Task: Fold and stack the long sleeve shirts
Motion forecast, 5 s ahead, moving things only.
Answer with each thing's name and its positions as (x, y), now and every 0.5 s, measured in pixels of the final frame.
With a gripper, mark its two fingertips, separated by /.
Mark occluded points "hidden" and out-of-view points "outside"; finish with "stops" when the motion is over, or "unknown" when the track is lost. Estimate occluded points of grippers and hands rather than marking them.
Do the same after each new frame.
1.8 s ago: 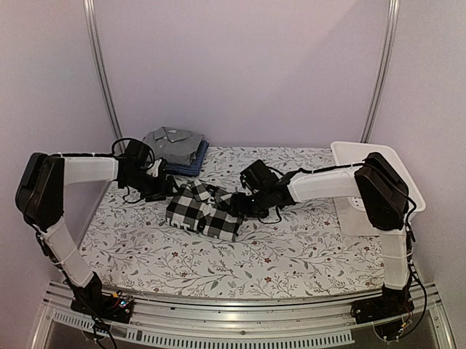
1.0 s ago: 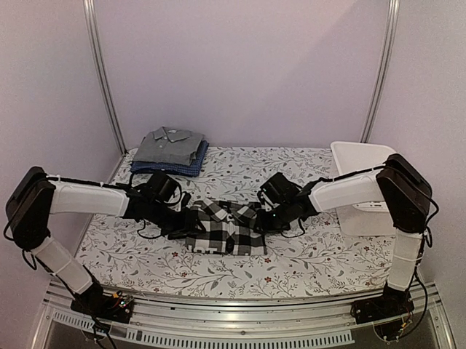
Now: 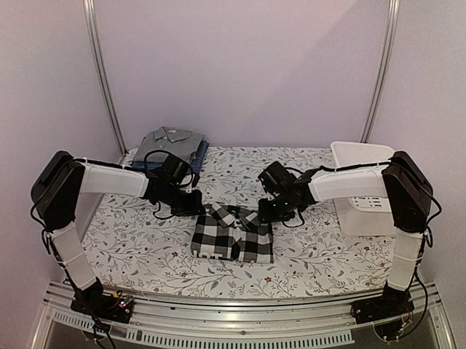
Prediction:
black and white plaid shirt: (234, 234) (238, 233) (249, 233) (250, 234) (259, 231) (286, 215) stops
folded grey shirt: (169, 147) (169, 147) (169, 147) (169, 147) (169, 147) (169, 147) (169, 147) (169, 146) (169, 147) (169, 158) (169, 178)
folded blue checked shirt: (171, 158) (171, 158) (171, 158) (171, 158) (171, 158) (171, 158) (171, 158) (171, 157) (171, 158) (172, 170) (172, 190)
robot's left gripper: (203, 212)/(204, 212) (211, 219)/(211, 219) (219, 217)/(222, 216) (194, 194)/(203, 191) (177, 196)/(187, 192) (181, 186)/(190, 183) (181, 177)/(190, 175) (183, 174)/(192, 172) (188, 171)/(188, 171) (172, 187)/(173, 187) (183, 216)/(183, 216)
robot's right gripper: (260, 217)/(271, 217) (274, 220)/(276, 220) (278, 210)/(293, 209) (232, 223)/(255, 219) (249, 236)/(273, 230) (274, 216)/(299, 212) (268, 173)/(297, 171) (273, 173)/(302, 171) (274, 174)/(303, 172) (272, 177)/(301, 175) (272, 184)/(300, 182)

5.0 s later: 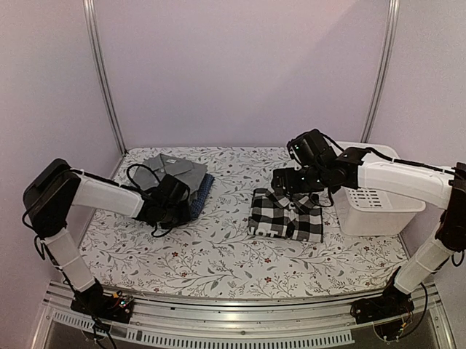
black and white plaid shirt: (286, 215) (286, 215) (286, 215) (286, 215) (286, 215) (286, 215) (284, 212) (276, 204) (246, 181) (190, 173) (176, 183)
folded grey shirt: (169, 179) (177, 188) (180, 191) stops
folded blue checked shirt: (173, 191) (179, 199) (181, 203) stops
robot's left gripper: (186, 218)/(186, 218) (203, 225)/(204, 225) (204, 235)/(214, 234) (235, 211)/(246, 211) (244, 210)/(253, 210) (249, 213)/(259, 213) (257, 215)/(258, 215) (256, 197)/(256, 197) (219, 174)/(219, 174) (162, 164)/(163, 164) (144, 183)/(147, 182)
robot's right gripper: (272, 185)/(300, 183) (276, 194)/(304, 192) (277, 195)/(305, 194) (293, 203)/(315, 204) (308, 216)/(327, 218) (310, 218)/(324, 220) (310, 215)/(311, 215) (307, 195)/(307, 195) (264, 166)/(264, 166) (211, 165)/(211, 165) (195, 179)/(203, 182)

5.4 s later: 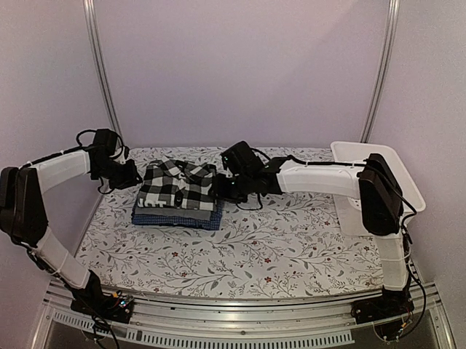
black and white plaid shirt: (178, 185) (178, 185) (178, 185) (178, 185) (173, 182) (159, 174) (145, 165) (139, 159) (138, 155) stops
folded grey shirt: (179, 192) (179, 192) (179, 192) (179, 192) (174, 189) (160, 181) (146, 173) (139, 167) (139, 163) stops
folded blue checked shirt: (180, 203) (180, 203) (180, 203) (180, 203) (175, 200) (161, 192) (147, 184) (140, 178) (140, 174) stops
robot's left gripper: (137, 183)/(141, 181) (140, 163)/(148, 160) (188, 188)/(210, 184) (215, 231)/(245, 219) (207, 238)/(231, 222) (197, 230)/(219, 214) (171, 212)/(192, 197) (154, 194)/(175, 183) (156, 190)/(180, 181) (178, 165)/(204, 161) (172, 154)/(197, 152)
robot's right gripper: (208, 194)/(218, 197) (213, 193)/(234, 195) (254, 171)/(282, 175) (280, 174)/(309, 178) (291, 175)/(320, 178) (291, 178)/(320, 181) (287, 184)/(316, 186) (281, 186)/(310, 187) (281, 178)/(310, 180) (292, 164)/(322, 168) (302, 151)/(332, 158)

